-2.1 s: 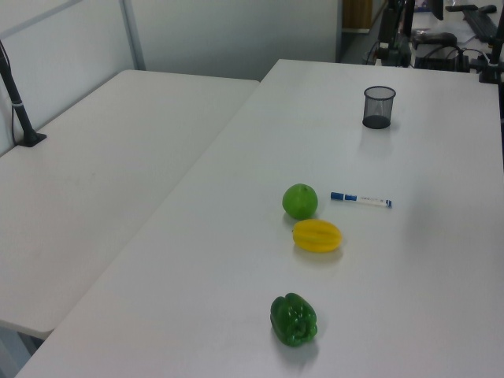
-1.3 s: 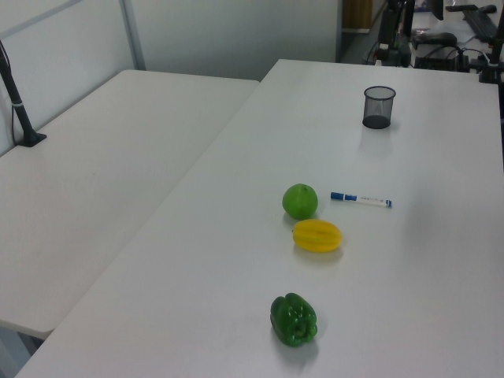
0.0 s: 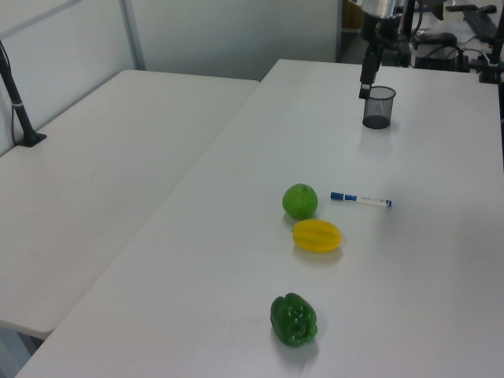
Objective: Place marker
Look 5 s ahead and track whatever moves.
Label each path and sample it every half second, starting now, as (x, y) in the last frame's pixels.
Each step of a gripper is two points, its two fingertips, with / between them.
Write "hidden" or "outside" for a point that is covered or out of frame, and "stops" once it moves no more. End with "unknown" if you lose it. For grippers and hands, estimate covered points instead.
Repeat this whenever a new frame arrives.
blue and white marker: (361, 200) (361, 200) (361, 200) (361, 200) (361, 200) (361, 199) (362, 186) (373, 138) (393, 89) (407, 60) (404, 42)
gripper: (367, 84)/(362, 98) (356, 117)/(349, 133) (350, 150)/(344, 169) (349, 175)/(345, 193) (349, 189)/(346, 205) (347, 199)/(347, 202) (347, 192)/(346, 196) (356, 136)/(355, 139) (379, 85)/(378, 87) (393, 59)/(392, 61) (391, 35)/(389, 37)

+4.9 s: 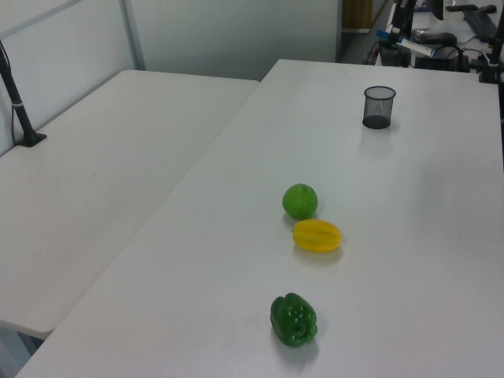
blue and white marker: (406, 44) (398, 35) (386, 39) (376, 54) (374, 70) (371, 80) (371, 83) (378, 100) stops
gripper: (392, 40)/(390, 41) (385, 28)/(383, 30) (374, 31)/(372, 33) (368, 46)/(365, 48) (366, 64)/(363, 67) (362, 73)/(359, 76) (362, 73)/(359, 77) (369, 66)/(354, 81) (373, 65)/(358, 79) (389, 43)/(376, 53) (399, 26)/(382, 31)

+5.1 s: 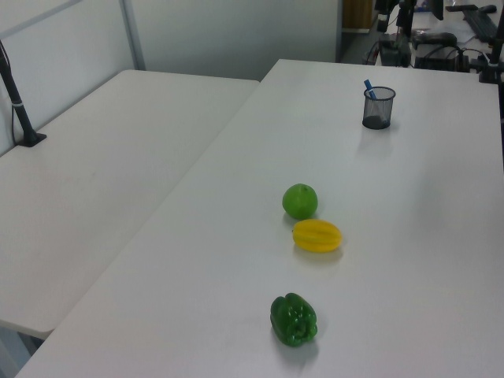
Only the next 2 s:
gripper: (398, 27)/(380, 32) (386, 41)/(368, 49) (383, 46)/(372, 56) (378, 47)/(371, 57) (378, 46)/(371, 57)

